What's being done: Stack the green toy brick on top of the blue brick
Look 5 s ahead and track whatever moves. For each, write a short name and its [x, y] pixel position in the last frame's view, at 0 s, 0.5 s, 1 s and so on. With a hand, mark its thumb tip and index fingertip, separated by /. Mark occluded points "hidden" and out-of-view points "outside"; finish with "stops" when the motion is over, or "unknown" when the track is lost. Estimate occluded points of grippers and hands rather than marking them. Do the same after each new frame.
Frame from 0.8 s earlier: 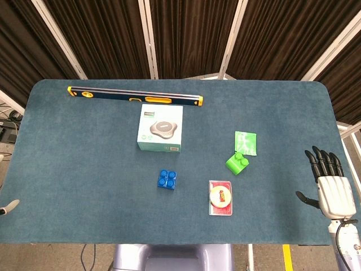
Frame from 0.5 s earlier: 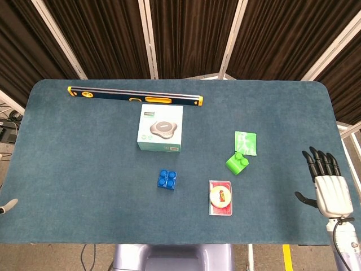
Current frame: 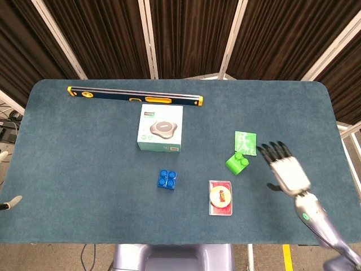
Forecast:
left robot hand: [21, 196]/[7, 152] [19, 194]/[4, 151] [19, 193]/[5, 151] [24, 193]/[12, 151] [25, 193]/[14, 151] [19, 193]/[6, 151] [14, 193]/[1, 151] stops
right robot hand: [267, 185]/[258, 147] [239, 170]/[218, 145] [236, 171]/[217, 152] [236, 171]/[222, 157] [216, 179]/[204, 172] [184, 187]/[173, 186] [165, 187]/[154, 187] [160, 185]/[149, 185] [160, 186]/[149, 186] [159, 185]/[148, 185] [160, 183]/[149, 182]

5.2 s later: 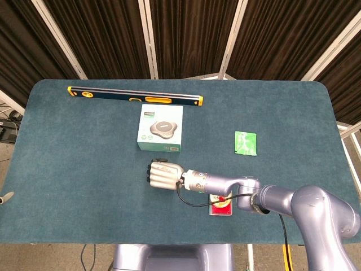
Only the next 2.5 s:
right robot hand: [161, 182]/[149, 181] [161, 183]/[150, 182] [163, 184]/[152, 183] [164, 185]/[153, 183] [166, 185]/[150, 181] [180, 175]/[164, 168]

